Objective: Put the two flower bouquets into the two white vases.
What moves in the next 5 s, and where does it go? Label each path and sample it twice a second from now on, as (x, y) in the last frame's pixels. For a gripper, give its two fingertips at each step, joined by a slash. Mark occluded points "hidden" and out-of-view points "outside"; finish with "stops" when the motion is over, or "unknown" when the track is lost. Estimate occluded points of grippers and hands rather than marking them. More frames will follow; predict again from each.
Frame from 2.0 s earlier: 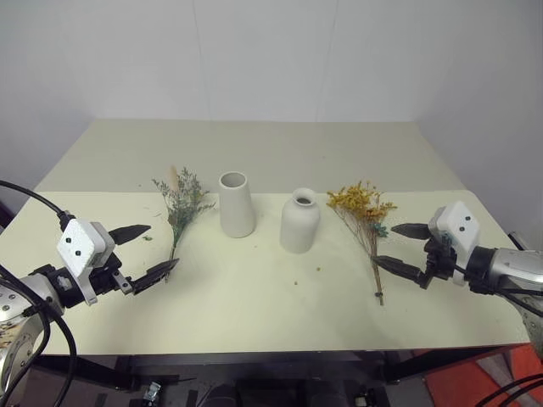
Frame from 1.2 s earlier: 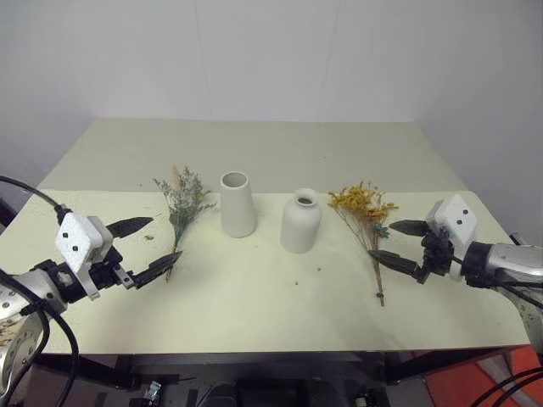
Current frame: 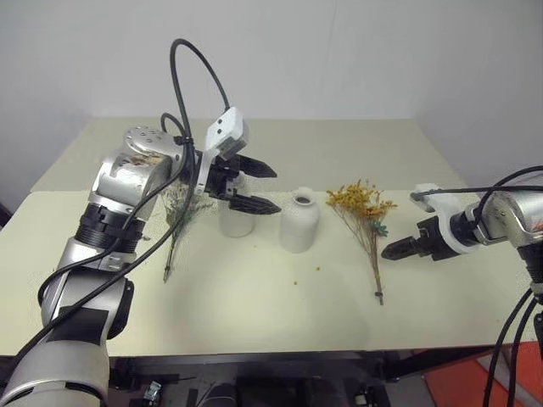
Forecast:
yellow flower bouquet: (363, 222) (363, 222) (366, 206) (380, 123) (394, 41) (344, 51) (311, 86) (301, 138) (300, 148) stops
left gripper: (277, 176)/(282, 209) (293, 178)/(295, 213) (302, 178)/(303, 214) (293, 172)/(294, 208) (283, 165)/(285, 201) (274, 164)/(275, 199) (272, 165)/(275, 199) (264, 163)/(269, 198) (225, 171)/(238, 201) (169, 197)/(193, 215) (175, 222)/(188, 239)
right gripper: (384, 250)/(381, 256) (370, 252)/(366, 259) (359, 243)/(355, 251) (359, 179)/(356, 185) (360, 114)/(357, 119) (318, 121)/(315, 125) (300, 167)/(296, 170) (318, 180)/(296, 197) (343, 200)/(324, 227) (315, 209)/(306, 240) (302, 209)/(291, 236)

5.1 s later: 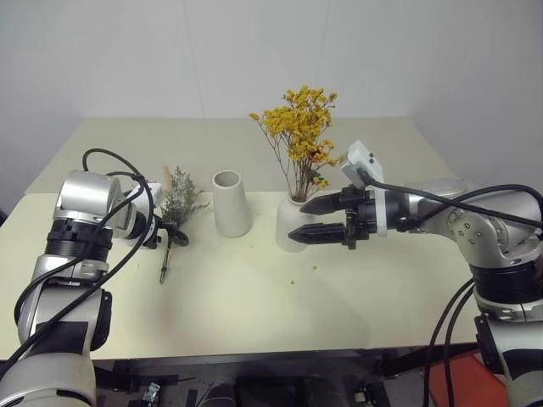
green flower bouquet: (180, 213) (166, 203) (148, 191) (165, 58) (210, 53) (223, 57) (224, 73) (229, 90) (236, 106) (243, 122) (241, 124)
left gripper: (176, 227)/(187, 243) (164, 223)/(171, 233) (146, 217)/(148, 221) (174, 117)/(176, 120) (216, 111)/(217, 114) (229, 118)/(231, 121) (231, 134)/(234, 137) (216, 142)/(225, 150) (191, 146)/(209, 163) (165, 150)/(193, 176) (154, 188)/(178, 221)
right gripper: (300, 209)/(288, 235) (295, 211)/(282, 237) (288, 213)/(276, 238) (278, 199)/(258, 226) (270, 194)/(248, 226) (275, 192)/(252, 222) (274, 193)/(251, 223) (276, 194)/(253, 224) (279, 196)/(257, 226) (283, 198)/(260, 228) (329, 204)/(311, 235)

